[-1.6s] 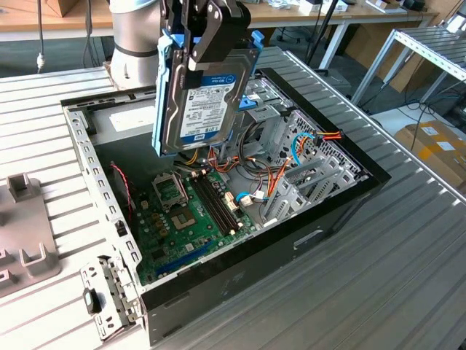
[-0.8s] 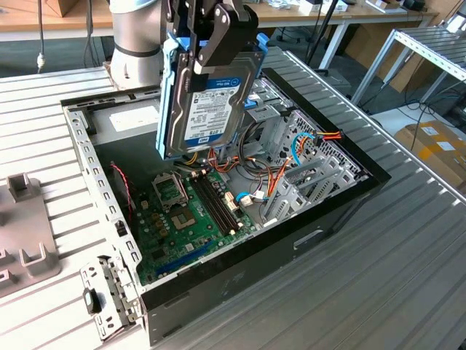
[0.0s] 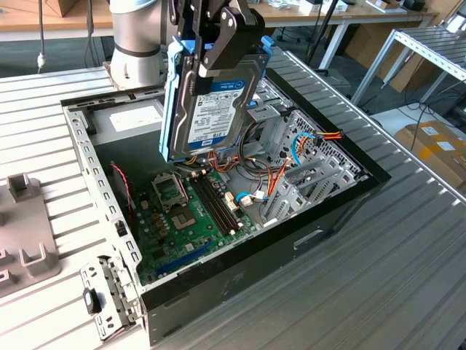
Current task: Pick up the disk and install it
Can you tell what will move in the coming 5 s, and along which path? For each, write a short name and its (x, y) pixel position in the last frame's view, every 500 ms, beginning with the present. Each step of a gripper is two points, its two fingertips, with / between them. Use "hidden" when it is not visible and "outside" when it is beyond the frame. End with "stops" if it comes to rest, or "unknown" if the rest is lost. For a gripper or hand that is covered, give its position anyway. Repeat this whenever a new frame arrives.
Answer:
hard disk in blue caddy: (213, 101) (216, 103) (219, 105) (222, 107) (225, 109) (228, 111) (232, 114) (235, 115) (238, 117) (241, 119) (244, 121)
gripper: (190, 79)/(200, 94) (192, 81)/(203, 96) (196, 83)/(207, 98) (198, 84)/(210, 100) (202, 86)/(213, 102) (205, 88)/(217, 104) (208, 90)/(220, 106) (211, 92)/(223, 108) (215, 94)/(227, 110) (218, 95)/(231, 112) (222, 97)/(235, 114)

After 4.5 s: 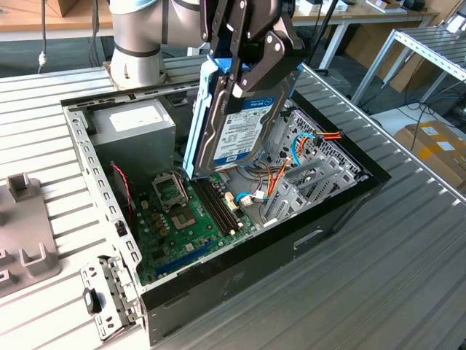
hard disk in blue caddy: (241, 119) (244, 121) (248, 122) (251, 124) (254, 126) (265, 130) (273, 134) (277, 135) (281, 137) (284, 138) (288, 139)
gripper: (218, 95)/(231, 112) (222, 97)/(235, 114) (226, 99)/(239, 116) (230, 101)/(243, 117) (234, 103)/(247, 120) (249, 109)/(263, 126) (256, 112)/(270, 129) (260, 113)/(274, 131) (264, 115)/(278, 132) (267, 116)/(282, 134) (271, 118)/(286, 136)

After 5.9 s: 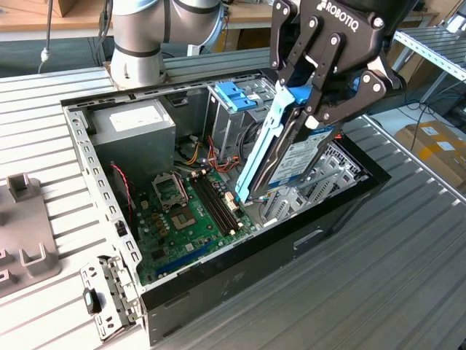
hard disk in blue caddy: (298, 141) (302, 141) (307, 140) (312, 139) (315, 138) (322, 136) (326, 135) (331, 134) (333, 133) (336, 133) (338, 132)
gripper: (281, 120)/(297, 138) (287, 120)/(302, 138) (291, 119)/(307, 136) (296, 118)/(311, 135) (301, 117)/(316, 134) (306, 116)/(322, 133) (312, 115)/(327, 131) (316, 113)/(331, 130) (320, 113)/(335, 129) (323, 112)/(338, 128) (325, 111)/(341, 127)

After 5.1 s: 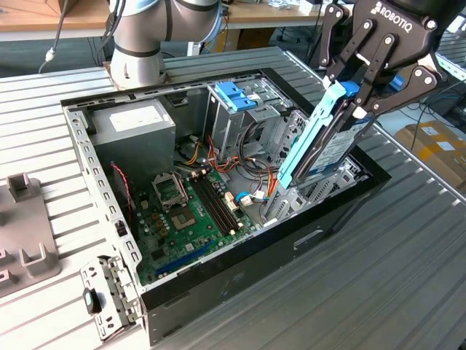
hard disk in blue caddy: (339, 132) (341, 131) (343, 131) (345, 130) (347, 130) (349, 130) (350, 130) (351, 130) stops
gripper: (326, 111)/(341, 127) (329, 111)/(344, 126) (332, 110)/(347, 125) (334, 109)/(350, 124) (336, 109)/(351, 124) (339, 109)/(354, 124) (340, 108)/(355, 123) (343, 108)/(358, 123) (345, 108)/(360, 123) stops

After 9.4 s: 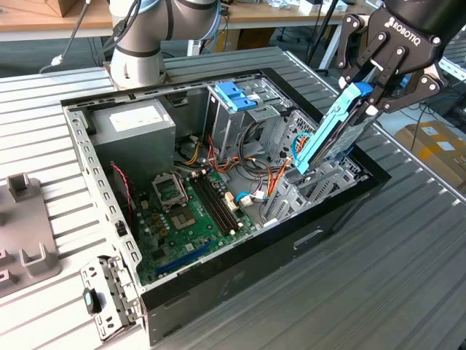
hard disk in blue caddy: (349, 126) (348, 127) (347, 128) (346, 129) (346, 131) (345, 132) (344, 133) (343, 134) stops
gripper: (341, 106)/(355, 121) (341, 107)/(355, 121) (340, 108)/(354, 122) (339, 110)/(353, 124) (338, 112)/(352, 127) (338, 114)/(351, 128) (337, 115)/(351, 130) (337, 116)/(350, 131) stops

